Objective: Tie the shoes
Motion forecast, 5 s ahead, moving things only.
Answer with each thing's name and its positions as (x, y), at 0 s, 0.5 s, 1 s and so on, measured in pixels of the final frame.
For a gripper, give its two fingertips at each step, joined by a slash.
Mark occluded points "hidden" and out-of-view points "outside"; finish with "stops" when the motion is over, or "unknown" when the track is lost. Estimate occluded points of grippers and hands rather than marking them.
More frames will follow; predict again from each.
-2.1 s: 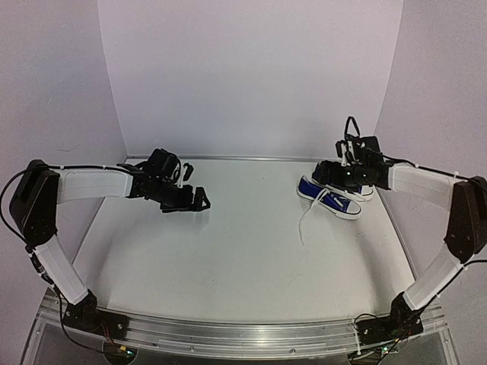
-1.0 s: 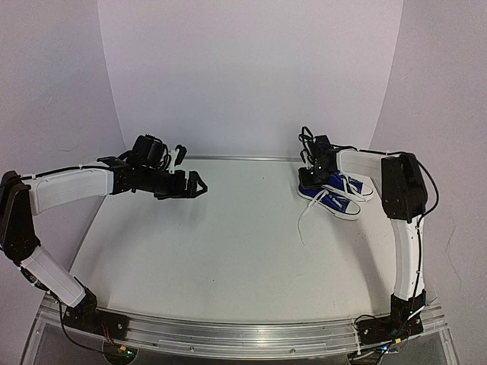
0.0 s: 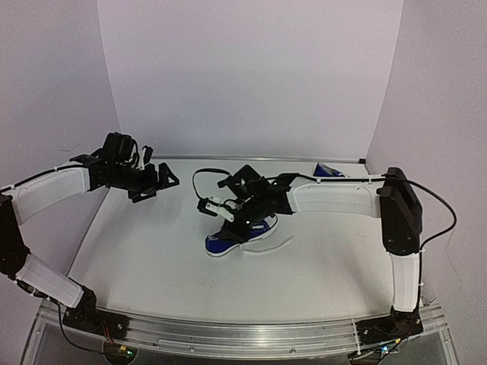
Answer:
blue sneaker with white laces: (240, 234) (240, 234) (240, 234) (243, 234) (246, 235) (247, 236) (247, 234) (250, 221) (244, 209) stops
left gripper: (180, 182)/(171, 176) (203, 217)/(193, 208) (212, 252)/(218, 243) (210, 254)/(216, 246) (218, 256)/(224, 248) (225, 257)/(232, 247) (231, 247)/(237, 239) (241, 211)/(244, 209) (242, 191)/(246, 189) (239, 193)/(243, 191) (238, 191)/(242, 190)
right gripper: (220, 237)/(221, 234) (256, 238)/(263, 231) (268, 233)/(274, 227) (269, 234)/(275, 227) (269, 235)/(275, 228) (270, 238)/(277, 230) (271, 238)/(277, 231) (270, 233)/(276, 226) (258, 234)/(264, 229) (251, 238)/(255, 232) (252, 233)/(251, 228)

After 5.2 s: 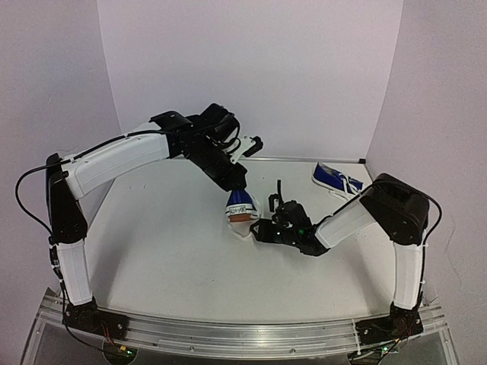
blue sneaker with white laces: (240, 208) (237, 212) (233, 236) (233, 251) stops
left gripper: (237, 191)/(241, 189) (232, 197)/(236, 195) (226, 238)/(230, 236) (228, 258)/(235, 252) (229, 233)/(239, 227) (234, 227)/(245, 222) (236, 228)/(249, 223) (237, 230)/(250, 227) (237, 230)/(250, 227) (237, 230)/(250, 227) (235, 226)/(248, 222)
right gripper: (252, 232)/(250, 227) (267, 212)/(267, 209) (270, 201)/(270, 199) (266, 212)/(267, 210) (272, 236)/(274, 234) (280, 234)/(286, 229) (282, 248)/(290, 241) (280, 273)/(289, 265) (289, 274)/(296, 269) (296, 280)/(298, 274) (298, 266)/(299, 264)

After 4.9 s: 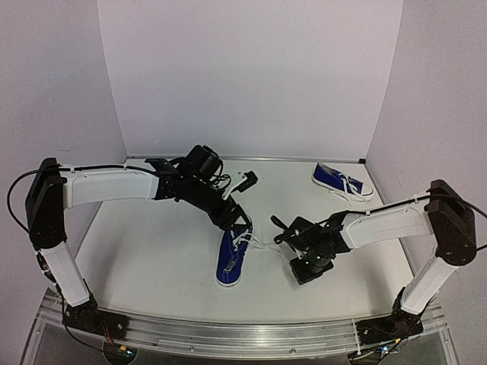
left gripper: (237, 230)/(250, 227) (227, 212)/(239, 208) (216, 203)/(228, 198) (205, 194)/(216, 190) (268, 217)/(279, 217) (279, 249)/(290, 252) (284, 259)/(291, 261) (282, 246)/(286, 246) (231, 199)/(232, 199) (184, 182)/(184, 181) (174, 203)/(174, 202)
right gripper: (298, 281)/(298, 278) (295, 211)/(295, 210) (275, 164)/(276, 163) (250, 174)/(251, 173) (310, 249)/(311, 247) (308, 271)/(309, 270) (309, 272)/(310, 270) (302, 263)/(303, 261) (297, 232)/(298, 231) (273, 194)/(274, 192) (234, 166)/(235, 164)

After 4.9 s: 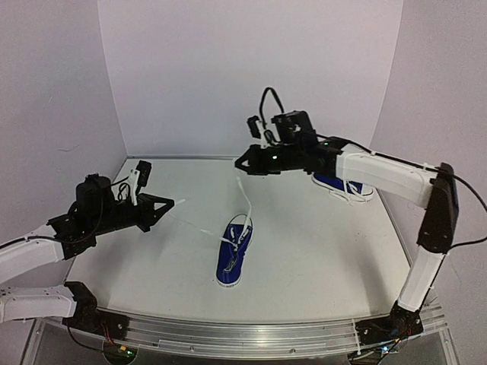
left gripper: (174, 203)/(174, 202) (174, 206)/(174, 205) (174, 210)/(174, 208) (171, 212)/(171, 211) (173, 215)/(173, 214) (176, 214)/(176, 212) (183, 208)/(183, 207) (215, 211)/(215, 210) (227, 224)/(227, 223) (229, 242)/(230, 240) (235, 247)/(235, 246)
right gripper: (234, 164)/(235, 163) (227, 183)/(230, 180) (218, 204)/(224, 199) (215, 231)/(224, 227) (224, 240)/(231, 236) (225, 243)/(231, 241) (231, 240)/(234, 238) (234, 240)/(236, 239) (236, 238)/(238, 236) (237, 235)/(239, 234) (234, 232)/(237, 230)

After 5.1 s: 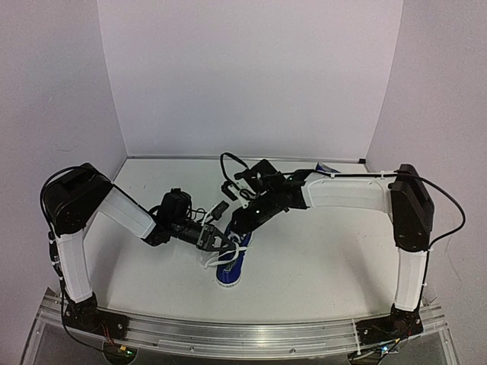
left gripper: (236, 249)/(236, 247) (237, 247)/(237, 246) (237, 246)/(237, 244) (235, 245)/(236, 242) (214, 245)/(216, 241) (199, 249)/(204, 244) (199, 262)/(207, 254) (200, 263)/(205, 259) (206, 262)/(209, 259) (212, 249)/(213, 247) (197, 235)/(199, 233)
right gripper: (234, 231)/(237, 230) (237, 238)/(240, 235) (241, 245)/(244, 242) (245, 251)/(248, 247) (249, 253)/(253, 249) (252, 254)/(256, 249) (252, 253)/(256, 249) (255, 253)/(257, 250) (253, 250)/(254, 248) (253, 243)/(254, 241) (272, 240)/(273, 238)

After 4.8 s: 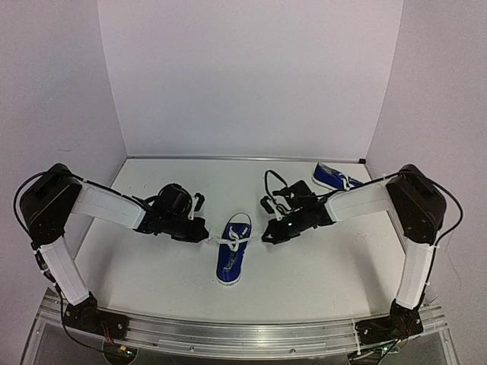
left gripper: (208, 238)/(209, 236) (181, 230)/(183, 228) (154, 222)/(156, 220) (140, 227)/(141, 226) (142, 234)/(143, 232) (153, 234)/(155, 232) (167, 238)/(172, 234) (180, 242)/(189, 237) (193, 249)/(205, 243) (195, 251)/(206, 250) (200, 249)/(206, 248)
right gripper: (261, 240)/(262, 237) (289, 242)/(290, 239) (317, 244)/(318, 242) (333, 248)/(334, 245) (330, 251)/(332, 249) (317, 243)/(319, 240) (299, 222)/(303, 220) (281, 202)/(286, 199) (264, 184)/(272, 182) (264, 190)/(272, 187) (264, 190)/(272, 187)

